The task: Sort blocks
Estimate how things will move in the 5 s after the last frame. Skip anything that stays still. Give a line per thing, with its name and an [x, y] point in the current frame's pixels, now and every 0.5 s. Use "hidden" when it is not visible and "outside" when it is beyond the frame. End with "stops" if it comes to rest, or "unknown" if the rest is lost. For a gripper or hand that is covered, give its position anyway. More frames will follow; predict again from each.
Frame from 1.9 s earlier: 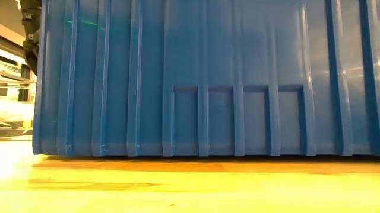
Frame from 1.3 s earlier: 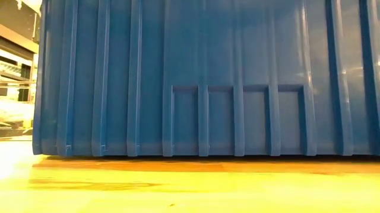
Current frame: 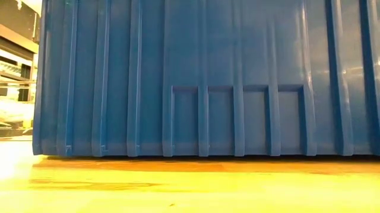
clear plastic container: [17, 111] [17, 111] [17, 111] [17, 111] [17, 111] [17, 111] [22, 110] [31, 111] [22, 111] [21, 111] [27, 111]

